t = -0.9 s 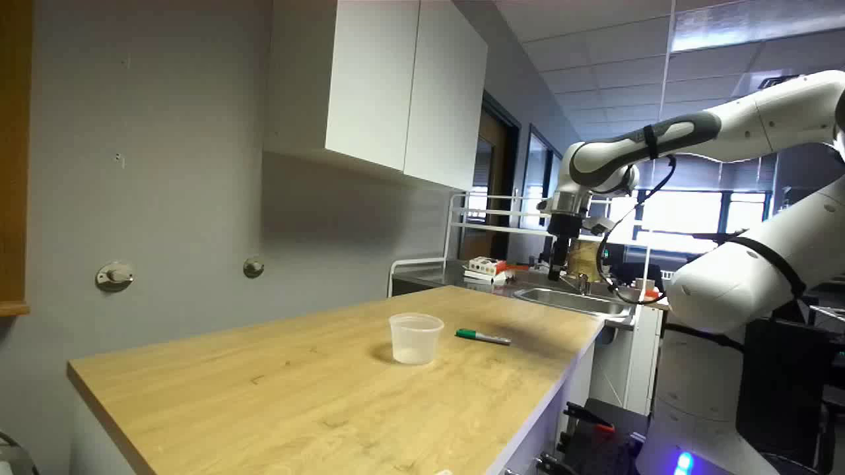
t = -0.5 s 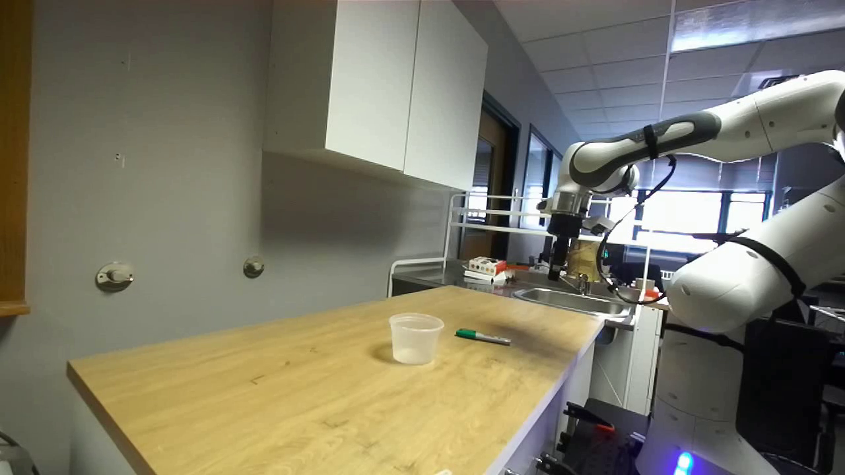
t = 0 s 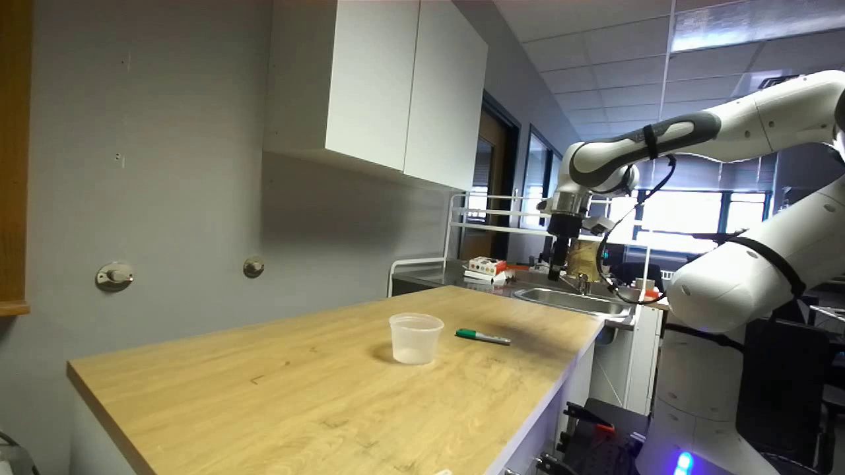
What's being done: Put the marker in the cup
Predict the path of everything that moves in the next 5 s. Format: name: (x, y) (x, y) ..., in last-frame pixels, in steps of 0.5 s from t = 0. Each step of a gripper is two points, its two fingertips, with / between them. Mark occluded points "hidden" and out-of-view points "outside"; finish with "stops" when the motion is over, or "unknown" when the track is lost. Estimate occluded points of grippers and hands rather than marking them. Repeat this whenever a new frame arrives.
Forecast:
green-capped marker: (482, 338) (482, 338) (482, 338) (482, 338) (482, 338) (482, 338) (482, 338) (472, 328) (448, 289) (427, 279) (415, 292)
gripper: (551, 279)/(553, 281) (539, 284)/(539, 286) (508, 288)/(508, 294) (486, 300)/(482, 306) (476, 318)/(471, 323) (478, 331)/(473, 336) (478, 335)/(475, 337) (469, 323)/(467, 325) (446, 283)/(442, 285) (424, 269)/(419, 270) (411, 279)/(405, 280)

